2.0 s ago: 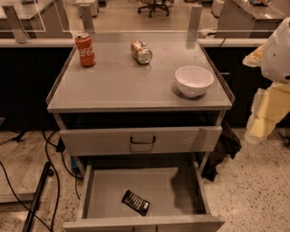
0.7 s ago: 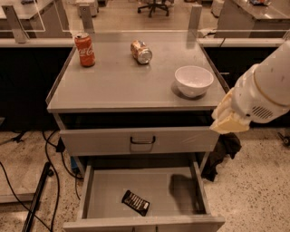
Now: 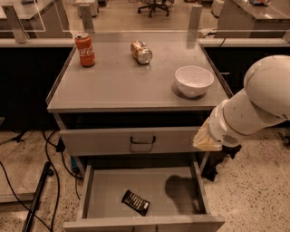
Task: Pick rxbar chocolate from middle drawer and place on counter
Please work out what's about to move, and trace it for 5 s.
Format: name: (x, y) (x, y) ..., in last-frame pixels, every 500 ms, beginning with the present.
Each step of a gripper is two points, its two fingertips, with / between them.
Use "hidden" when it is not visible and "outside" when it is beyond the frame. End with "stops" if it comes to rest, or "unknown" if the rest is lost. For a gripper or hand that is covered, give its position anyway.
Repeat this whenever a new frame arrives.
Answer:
robot gripper with yellow fingers: (193, 145)/(194, 140) (190, 150)/(191, 145) (182, 162)/(183, 157) (171, 176)/(171, 171) (159, 190)/(160, 186) (156, 193)/(157, 188) (153, 195)/(154, 190) (145, 197)/(146, 192) (138, 199)/(139, 195) (134, 203)/(136, 194) (130, 212)/(135, 190)

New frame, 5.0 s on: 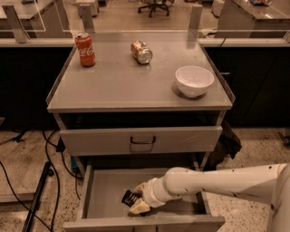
robot gripper with yellow fingers: (130, 212)/(135, 190) (128, 213)/(134, 191) (128, 214)/(135, 191) (128, 215)/(136, 190) (128, 215)/(136, 190) (129, 214)/(137, 191) (132, 210)/(139, 192) (133, 206)/(139, 192) (132, 204)/(137, 190) (133, 201)/(136, 190) (138, 197)/(138, 193)

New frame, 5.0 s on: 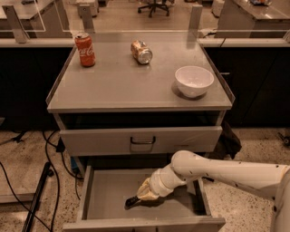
black chocolate RXBAR: (138, 198) (140, 197) (141, 193) (141, 186) (140, 174) (140, 169) (139, 164) (137, 157) (134, 149) (132, 139) (130, 128)
robot gripper with yellow fingers: (138, 197)/(138, 193) (140, 196)/(140, 191) (141, 192)/(141, 188) (141, 185)/(141, 180) (141, 173)/(141, 169) (140, 168)/(141, 164) (140, 163)/(140, 159) (138, 155)/(138, 151) (135, 146)/(135, 141) (134, 136)/(134, 131) (131, 125)/(131, 120)

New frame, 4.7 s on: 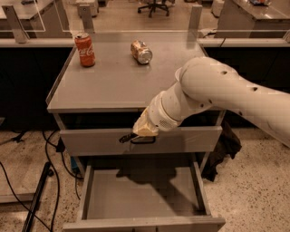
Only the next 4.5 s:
black chocolate RXBAR: (132, 135) (129, 124) (129, 111) (129, 93) (131, 83) (131, 89) (131, 94) stops
robot gripper with yellow fingers: (133, 132)/(134, 128) (129, 121)/(130, 116) (129, 107)/(129, 103) (129, 88)/(128, 84) (130, 79)/(130, 75) (132, 87)/(131, 82) (133, 94)/(133, 89) (134, 98)/(134, 92) (134, 98)/(135, 92) (132, 106)/(135, 89)

